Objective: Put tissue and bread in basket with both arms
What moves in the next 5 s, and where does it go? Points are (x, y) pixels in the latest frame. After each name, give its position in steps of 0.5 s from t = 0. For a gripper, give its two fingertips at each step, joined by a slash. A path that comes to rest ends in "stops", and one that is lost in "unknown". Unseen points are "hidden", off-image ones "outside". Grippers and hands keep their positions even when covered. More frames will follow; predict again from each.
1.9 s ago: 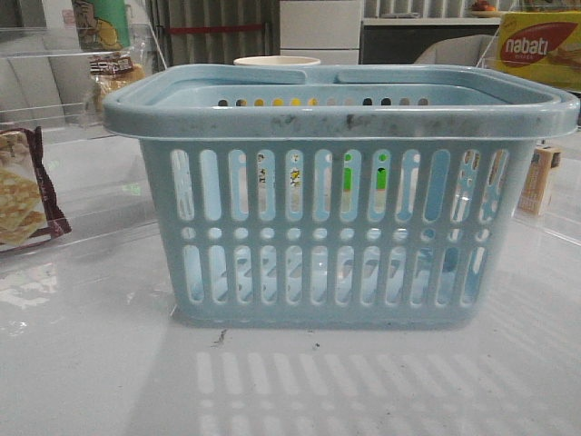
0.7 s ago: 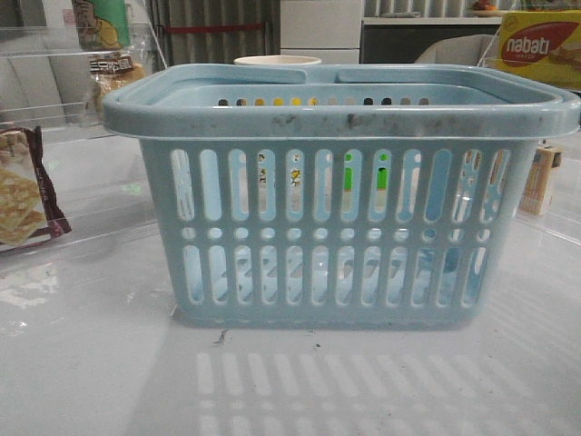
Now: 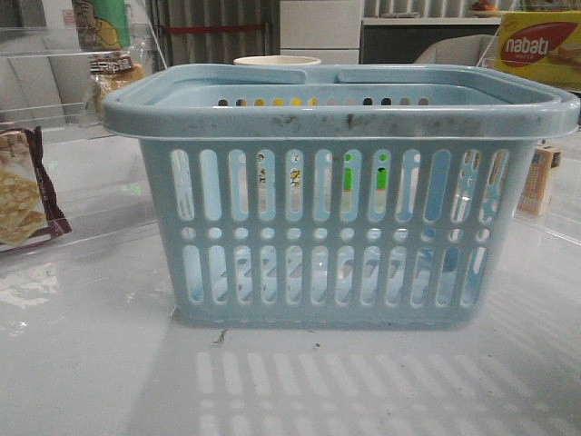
black tissue pack: hidden hidden hidden hidden hidden hidden hidden (356, 157) (360, 248) stops

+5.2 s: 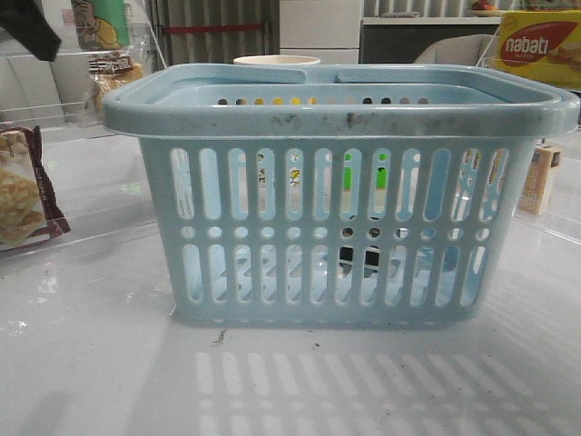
bread in clear wrapper: (115, 84) (115, 84) (113, 74) hidden hidden (225, 249) stops
left gripper: (0, 54)/(51, 59) (50, 63)/(118, 62) (77, 62)/(116, 62) outside outside outside outside outside outside outside outside

